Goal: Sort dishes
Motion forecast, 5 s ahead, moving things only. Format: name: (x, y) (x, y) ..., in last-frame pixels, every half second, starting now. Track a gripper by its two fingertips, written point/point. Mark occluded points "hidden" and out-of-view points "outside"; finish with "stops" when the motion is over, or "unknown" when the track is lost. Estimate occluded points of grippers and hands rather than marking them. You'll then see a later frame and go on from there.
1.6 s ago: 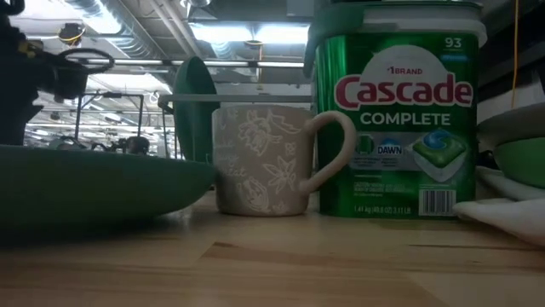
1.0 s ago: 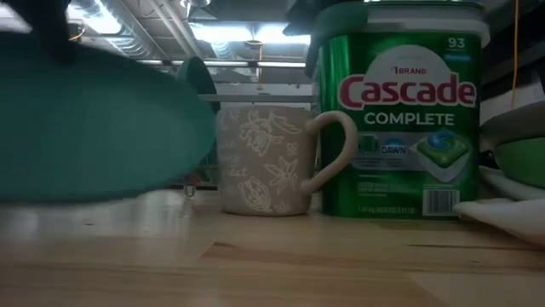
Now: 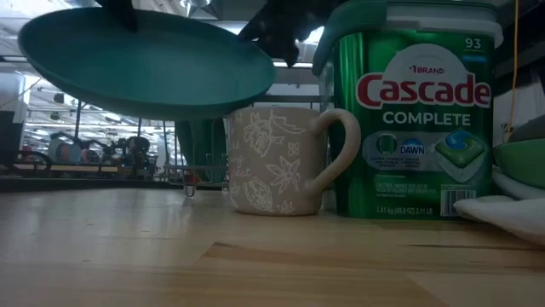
teal plate: (147, 63) (158, 53) (169, 44) (183, 32) (211, 13) (232, 7) (243, 21) (237, 45) (227, 72) (234, 85) (238, 93)
robot's left gripper: (136, 30)/(136, 30) (142, 21)/(142, 21) outside outside outside (139, 27)/(141, 22) outside outside outside stops
robot's right gripper: (239, 24)/(242, 43) (239, 40)/(240, 44) (235, 37)/(235, 38) (232, 30)/(232, 30) outside outside (274, 3)/(274, 3) (259, 10)/(258, 10) (247, 14)/(247, 14) (251, 32)/(251, 32) (250, 30)/(250, 29)

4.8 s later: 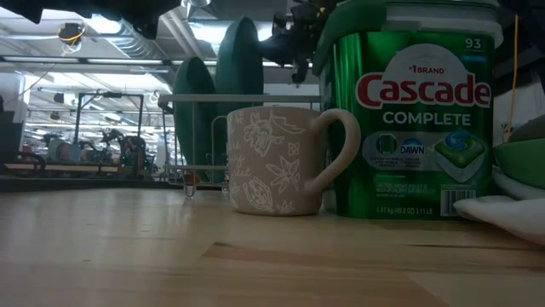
teal plate: (238, 92) (237, 95) (235, 97) (234, 100) (233, 108) (231, 114) (231, 115) (231, 114) (226, 109) (230, 114) (231, 115)
robot's left gripper: (178, 0)/outside (178, 1)/outside (178, 5)/outside (178, 5)/outside (178, 6)/(171, 1) (178, 6)/(171, 0) (178, 6)/(171, 0) (177, 6)/(171, 0) (177, 8)/(170, 1) (176, 11)/(170, 4) outside
robot's right gripper: (250, 36)/(250, 36) (250, 27)/(250, 27) (247, 29)/(247, 29) (245, 53)/(244, 53) (239, 64)/(238, 62) (232, 73)/(231, 65) (231, 78)/(231, 70) (233, 71)/(232, 65) (228, 57)/(228, 51) (230, 70)/(229, 64) (227, 68)/(227, 62)

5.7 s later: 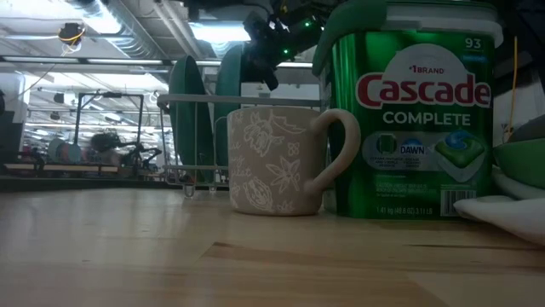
teal plate: (229, 113) (228, 114) (226, 114) (224, 114) (227, 117) (265, 155) (272, 162) (272, 162) (272, 162) (270, 158) (268, 155)
robot's left gripper: outside (253, 28)/(256, 27) (246, 45)/(249, 45) (237, 51)/(241, 51) (235, 50)/(239, 50) (231, 36)/(234, 35) (233, 29)/(236, 28) (238, 33)/(240, 32) (238, 40)/(240, 39) stops
robot's right gripper: (227, 68)/(227, 62) (227, 68)/(227, 62) (229, 69)/(229, 63) (239, 76)/(239, 70) (270, 61)/(269, 57) (308, 49)/(306, 49) (336, 75)/(330, 76) (335, 101)/(329, 99) (338, 103)/(331, 101) (308, 90)/(303, 87) (288, 75)/(285, 72)

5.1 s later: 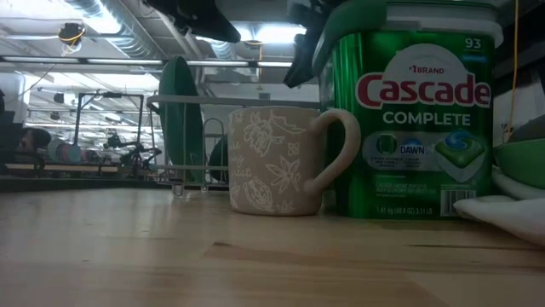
teal plate: (268, 155) (268, 155) (268, 155) (268, 155) (268, 155) (268, 155) (268, 155) (267, 151) (265, 145) stops
robot's left gripper: (238, 40)/(240, 39) (233, 49)/(235, 48) (233, 50)/(235, 49) (231, 54)/(233, 53) (238, 81)/(239, 81) (238, 90)/(240, 91) stops
robot's right gripper: (290, 76)/(286, 73) (321, 89)/(312, 87) (325, 107)/(315, 103) (320, 104)/(309, 100) (307, 98)/(297, 94) (328, 101)/(316, 96) (322, 112)/(310, 106) (296, 102)/(288, 95) (285, 99)/(279, 91) (278, 92)/(278, 92) (278, 93)/(277, 91)

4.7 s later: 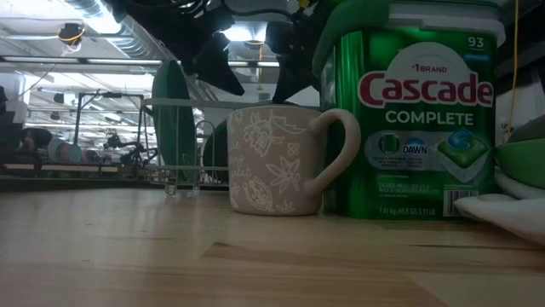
teal plate: (264, 142) (264, 143) (264, 145) (260, 146) (259, 142) (257, 137) (251, 131) (244, 127) (237, 123) (230, 119) (226, 119)
robot's left gripper: (239, 93)/(242, 93) (240, 92)/(243, 93) (239, 93)/(242, 94) (239, 93)/(242, 94) (239, 93)/(242, 94) (239, 93)/(243, 93) (240, 68)/(243, 68) (223, 18)/(225, 16) (210, 11)/(211, 8) (209, 14)/(211, 11) (210, 16)/(212, 13)
robot's right gripper: (278, 92)/(278, 92) (279, 94)/(277, 91) (285, 100)/(280, 93) (279, 105)/(275, 98) (282, 101)/(279, 94) (287, 102)/(287, 98) (276, 89)/(276, 88) (262, 78)/(262, 76) (244, 69)/(244, 68) (235, 73)/(234, 67) (228, 76)/(228, 66)

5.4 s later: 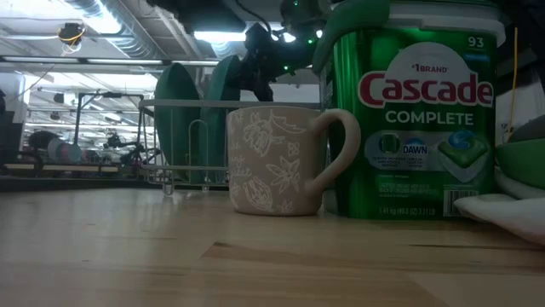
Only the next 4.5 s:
teal plate: (223, 119) (226, 121) (228, 124) (224, 123) (218, 122) stops
teal plate: (181, 123) (181, 123) (181, 123) (181, 123) (178, 123) (169, 123) stops
robot's left gripper: (242, 30)/(244, 27) (238, 56)/(240, 56) (226, 56)/(229, 56) (241, 46)/(244, 45) (235, 61)/(238, 62) (229, 64)/(232, 65) (230, 63)/(233, 64) (231, 60)/(234, 62) (235, 48)/(238, 50) (213, 12)/(216, 10)
robot's right gripper: (227, 76)/(227, 67) (228, 78)/(229, 68) (231, 79)/(232, 69) (225, 72)/(227, 62) (221, 65)/(223, 55) (241, 73)/(242, 62) (247, 74)/(248, 63) (247, 74)/(248, 63) (247, 72)/(248, 61) (274, 53)/(275, 43)

